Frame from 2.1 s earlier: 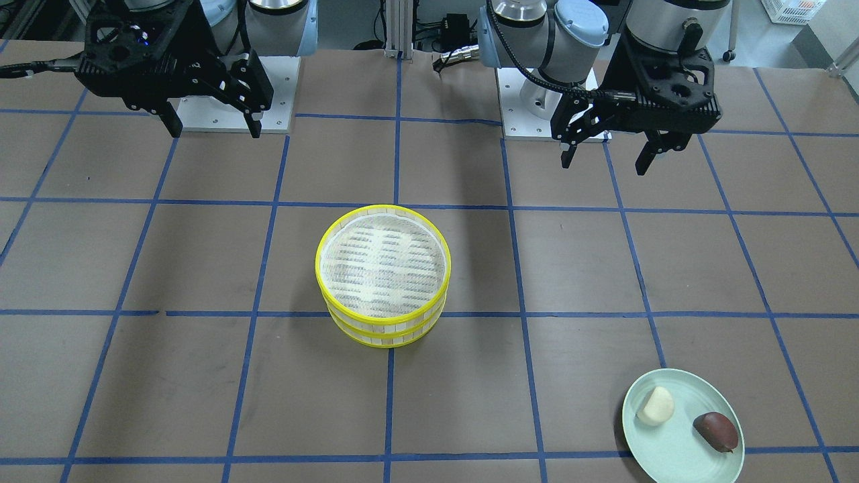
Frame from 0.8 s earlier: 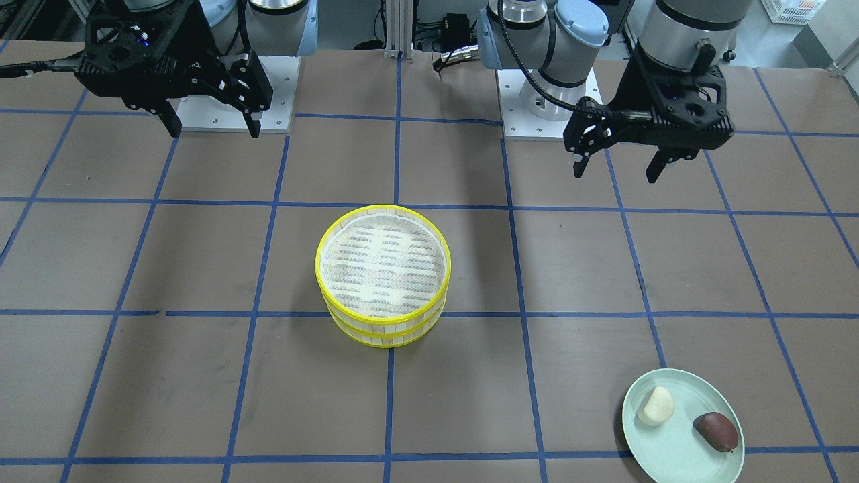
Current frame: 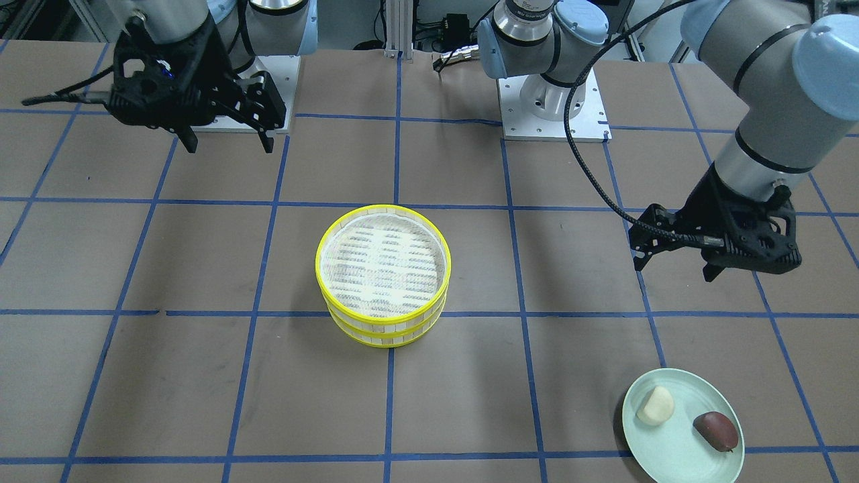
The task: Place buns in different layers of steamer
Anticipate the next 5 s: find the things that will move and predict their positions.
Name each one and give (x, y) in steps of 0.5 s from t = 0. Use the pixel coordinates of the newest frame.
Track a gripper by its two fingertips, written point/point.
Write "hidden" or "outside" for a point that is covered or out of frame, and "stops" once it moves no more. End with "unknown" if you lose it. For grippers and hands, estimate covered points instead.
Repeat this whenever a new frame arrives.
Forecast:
upper yellow steamer layer: (383, 270) (383, 270) (383, 270) (384, 270) (374, 253) (363, 235) (327, 215) (276, 197) (272, 193) stops
white bun: (655, 405) (655, 405) (655, 405) (655, 405) (659, 407) (664, 408) (661, 405) (618, 386) (507, 343) (428, 307) (408, 282)
robot's left gripper: (701, 277)/(637, 267) (702, 353)/(641, 340) (704, 411)/(647, 390) (689, 432)/(637, 411) (676, 432)/(635, 415) (661, 422)/(642, 414) (671, 417)/(663, 415) (616, 400)/(610, 399) (495, 357)/(490, 357) (423, 307)/(418, 306) (409, 282)/(395, 281)
robot's right gripper: (267, 149)/(196, 148) (321, 225)/(260, 227) (339, 254)/(285, 255) (339, 257)/(303, 258) (328, 259)/(318, 259) (315, 242)/(310, 242) (256, 194)/(250, 194) (199, 182)/(193, 182) stops

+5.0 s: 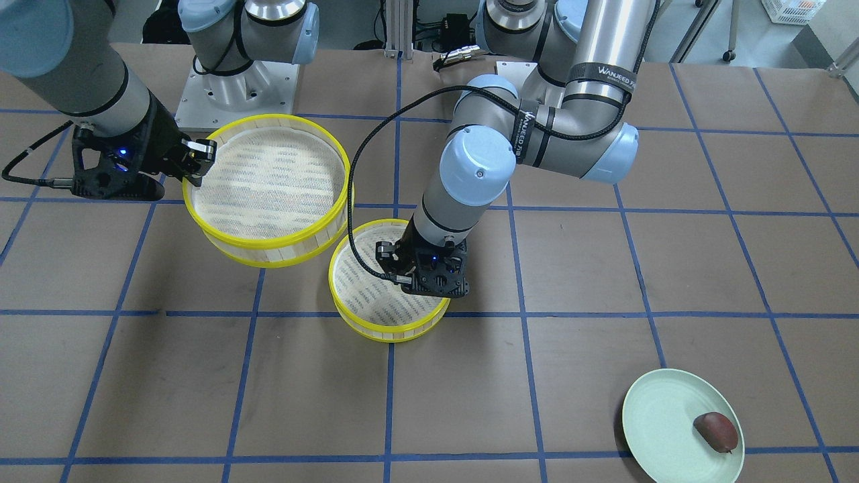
upper yellow steamer layer: (268, 190) (296, 208) (324, 226) (360, 247) (389, 262) stops
white bun: (407, 280) (400, 285) (393, 290) (389, 293) hidden hidden hidden hidden hidden hidden hidden
robot's left gripper: (409, 282)/(395, 280) (428, 273)/(385, 270) (488, 297)/(437, 294) (612, 332)/(561, 324) (681, 350)/(627, 336) (727, 399)/(672, 370) (729, 425)/(682, 385) (731, 435)/(685, 393) (728, 440)/(684, 398) (718, 433)/(695, 411) (724, 427)/(712, 416)
robot's right gripper: (197, 178)/(191, 177) (198, 179)/(192, 178) (226, 205)/(221, 205) (302, 239)/(296, 239) (322, 253)/(317, 253) (324, 255)/(319, 255) (324, 257)/(320, 256) (330, 255)/(326, 254) (335, 255)/(317, 255) (331, 233)/(275, 230) (299, 154)/(227, 152)

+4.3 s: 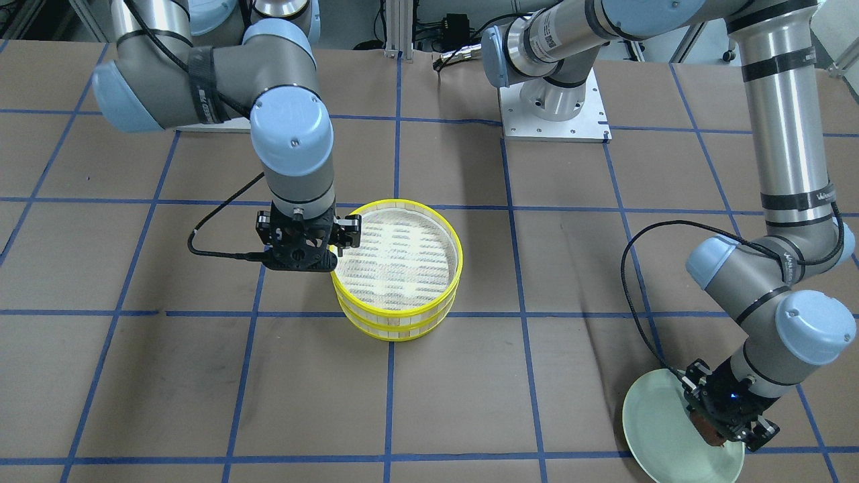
brown bun: (709, 424) (718, 425) (727, 426) (663, 399) (577, 362) (490, 325) (468, 293) (447, 262) (426, 230) stops
robot's left gripper: (721, 438)/(688, 407) (719, 427)/(706, 415) (730, 430)/(719, 421) (706, 423)/(698, 417) (633, 395)/(625, 390) (497, 326)/(489, 323) (428, 264)/(421, 262) (427, 247)/(400, 236) (438, 245)/(387, 223) (467, 246)/(412, 228) (580, 241)/(516, 236)
robot's right gripper: (334, 250)/(293, 248) (308, 175)/(239, 172) (288, 146)/(214, 148) stops

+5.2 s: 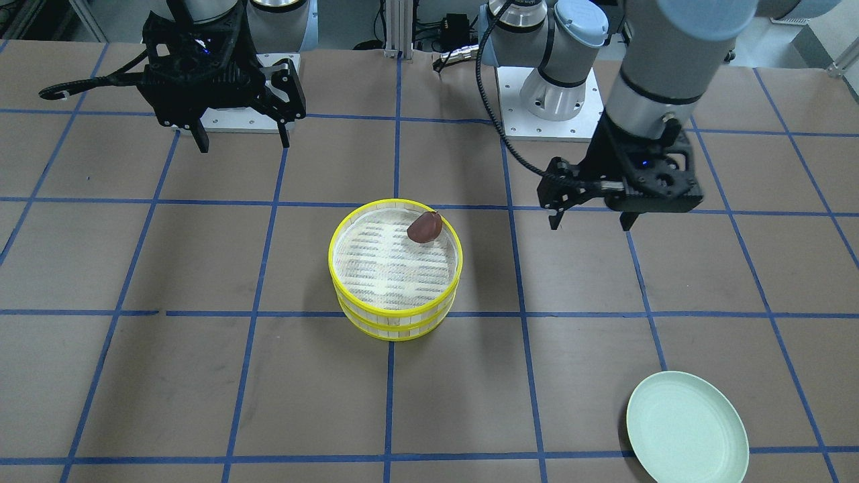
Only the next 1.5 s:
robot's left gripper: (618, 225)/(553, 224) (647, 174)/(581, 176) (649, 163)/(583, 165) (652, 162)/(586, 163)

